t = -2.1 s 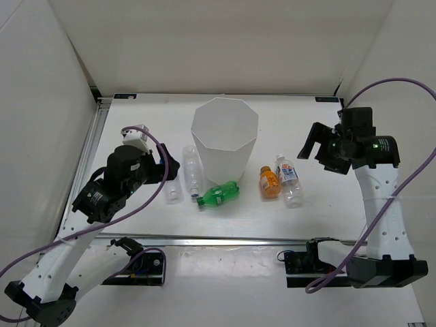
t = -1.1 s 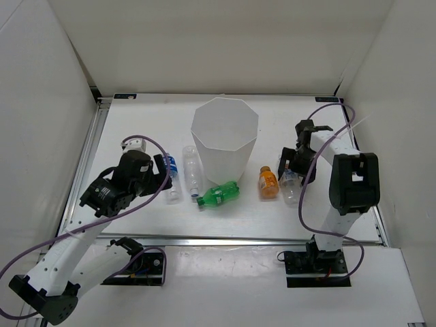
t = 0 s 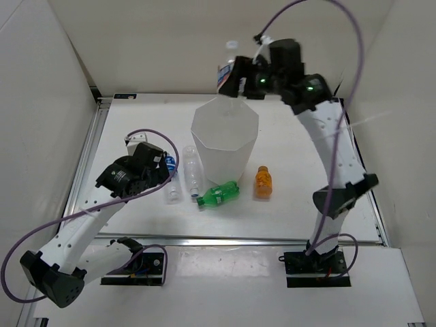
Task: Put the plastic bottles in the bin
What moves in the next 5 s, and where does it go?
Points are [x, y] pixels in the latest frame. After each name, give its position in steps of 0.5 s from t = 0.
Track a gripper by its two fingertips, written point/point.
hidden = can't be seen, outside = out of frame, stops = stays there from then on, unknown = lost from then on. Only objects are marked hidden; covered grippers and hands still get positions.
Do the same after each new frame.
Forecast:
clear bottle with white, blue and orange label: [230, 78] [233, 141] [230, 146] [230, 146] [230, 146] hidden hidden hidden hidden hidden hidden
clear bottle with blue label: [171, 177] [171, 177] [170, 177] [161, 133] [165, 86] [204, 124] [223, 143] stops
orange bottle: [263, 182] [268, 183] [272, 182] [273, 182] [272, 182] [270, 182] [268, 182] [268, 182] [276, 153] [264, 90] [224, 127]
robot's left gripper: [138, 181]/[163, 175] [136, 177]/[158, 167] [156, 179]/[176, 171] [161, 175]/[172, 170] [172, 72]/[187, 64] [200, 114]/[225, 109] [132, 150]/[155, 135] [128, 168]/[150, 153] [134, 171]/[155, 156] [142, 170]/[162, 158] [159, 168]/[179, 157]
robot's right gripper: [220, 90]/[238, 92] [234, 97]/[259, 98] [249, 103]/[274, 104] [267, 108]/[292, 110] [269, 127]/[291, 134] [277, 139]/[299, 149] [270, 167]/[291, 176] [263, 181]/[276, 187] [270, 146]/[282, 154] [251, 87]/[262, 96] [262, 91]/[278, 105]

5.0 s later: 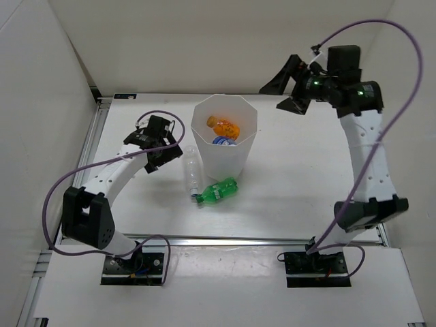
clear unlabelled bottle: [192, 171] [192, 171] [191, 171] [183, 154] [169, 116] [199, 100] [211, 122] stops
green bottle: [218, 191] [218, 191] [218, 191] [218, 191] [218, 191] [218, 191] [218, 191] [218, 191] [218, 191] [218, 195] [220, 205]
robot's left gripper: [158, 168]/[177, 157] [178, 171]/[197, 163] [186, 179]/[201, 173] [187, 166]/[200, 160] [160, 123]/[176, 115] [211, 104]/[229, 100] [152, 117]/[176, 108] [123, 169]/[144, 154] [119, 187]/[139, 171] [119, 191]/[140, 176] [118, 194]/[140, 179]
robot's right gripper: [259, 91]/[275, 105] [269, 95]/[285, 108] [284, 98]/[298, 111] [282, 101]/[297, 115] [281, 103]/[294, 117] [280, 105]/[293, 119] [255, 132]/[271, 133] [199, 217]/[208, 191] [207, 207]/[214, 183] [204, 205]/[210, 184] [204, 202]/[207, 196]

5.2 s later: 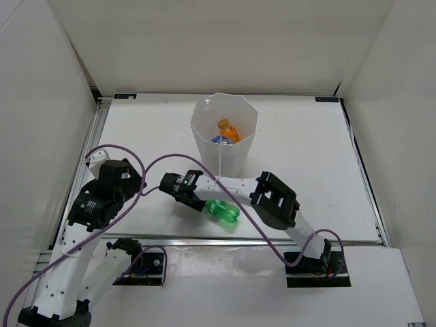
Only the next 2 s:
green bottle: [220, 209] [230, 137] [232, 116] [234, 129] [236, 134]
robot's left gripper: [117, 194]/[139, 180] [106, 188]/[128, 172] [107, 191]/[129, 175] [106, 188]/[129, 173] [106, 184]/[130, 170]
robot's right gripper: [204, 204]/[207, 196] [183, 153]/[192, 147] [224, 72]/[234, 70] [235, 87]/[262, 91] [280, 117]/[303, 129]

